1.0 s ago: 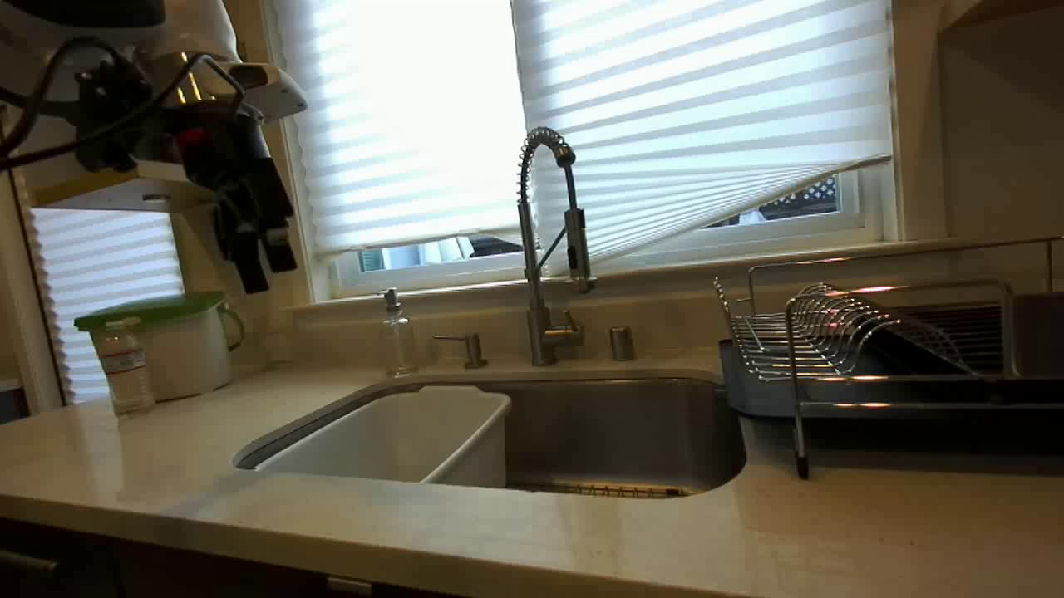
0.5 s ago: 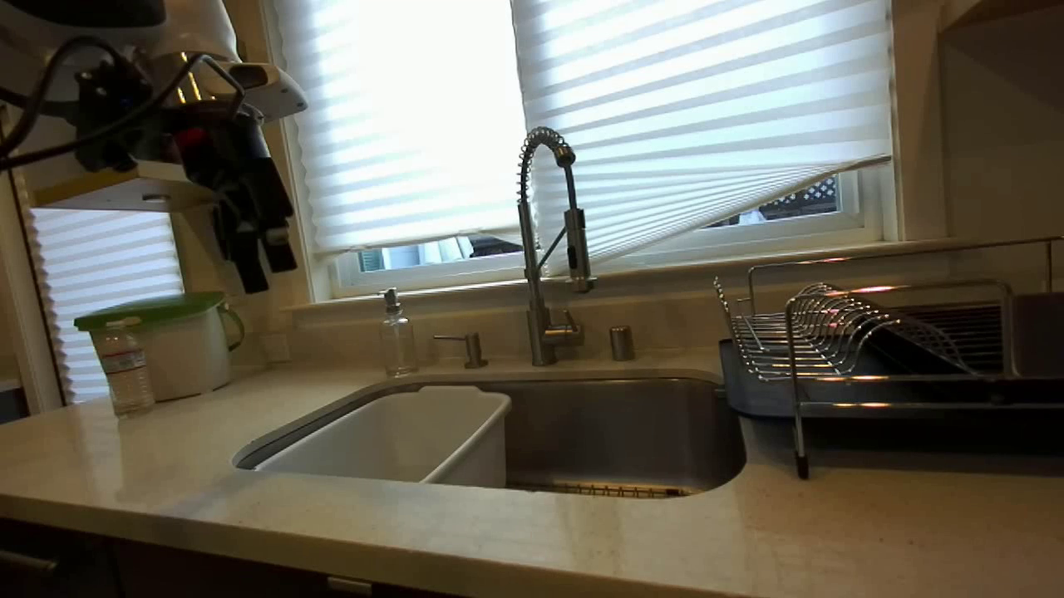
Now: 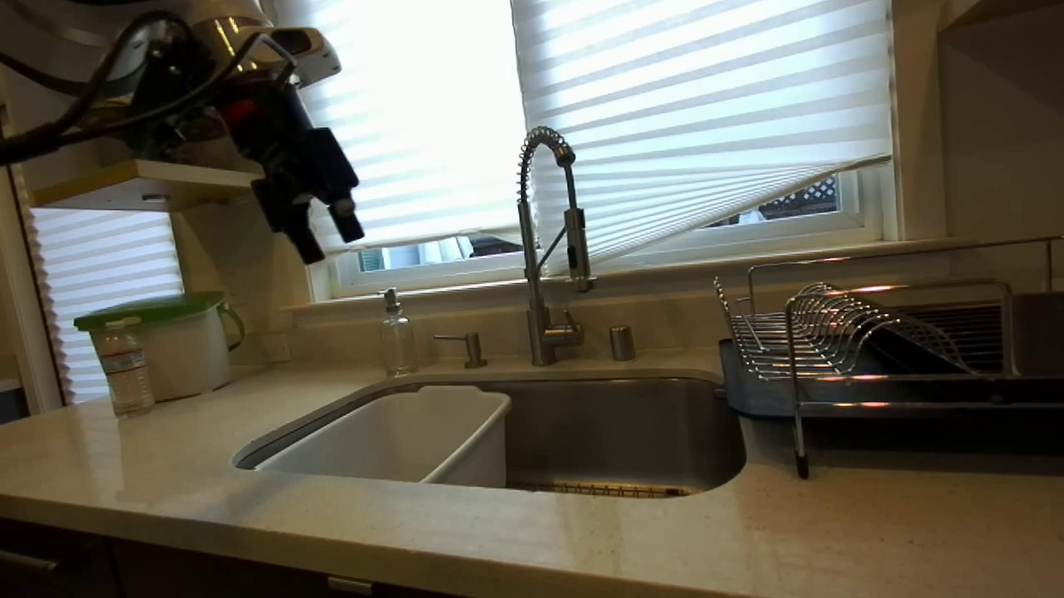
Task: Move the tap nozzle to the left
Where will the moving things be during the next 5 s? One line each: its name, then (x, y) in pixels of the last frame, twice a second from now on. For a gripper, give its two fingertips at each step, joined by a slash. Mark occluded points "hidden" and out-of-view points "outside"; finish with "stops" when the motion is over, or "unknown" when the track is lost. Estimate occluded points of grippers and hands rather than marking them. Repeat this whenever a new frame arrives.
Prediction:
steel spring-neck faucet: (554, 243) (554, 243) (554, 243) (554, 243) (554, 243) (554, 243) (554, 243) (554, 243) (551, 243) (542, 243) (527, 245)
gripper: (359, 240)/(320, 262) (488, 215)/(428, 231) (524, 220)/(466, 215) (554, 248)/(501, 224) (549, 244)/(500, 218) (585, 247)/(558, 213) (610, 217)/(605, 205) (608, 209)/(608, 208) (591, 227)/(591, 226) (559, 241)/(559, 241) (506, 246)/(506, 246)

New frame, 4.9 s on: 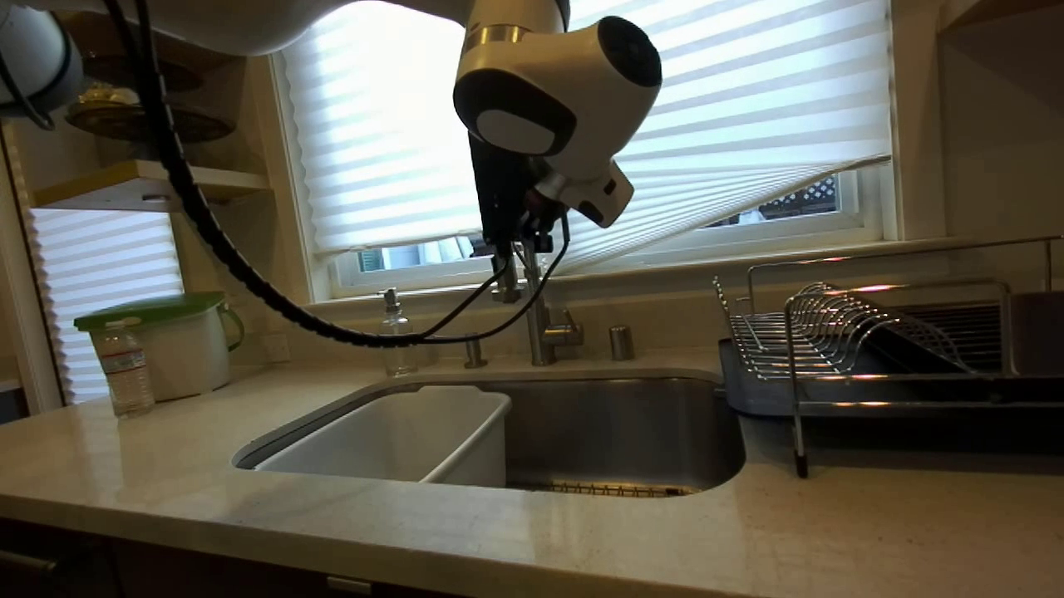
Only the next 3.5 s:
steel spring-neck faucet: (530, 244) (518, 246) (504, 249) (496, 251) stops
gripper: (519, 243)/(519, 243) (476, 257)/(476, 256) (456, 271)/(456, 271) (431, 276)/(431, 276) (454, 280)/(453, 279) (483, 309)/(461, 290) (451, 266)/(406, 262) (362, 198)/(309, 213)

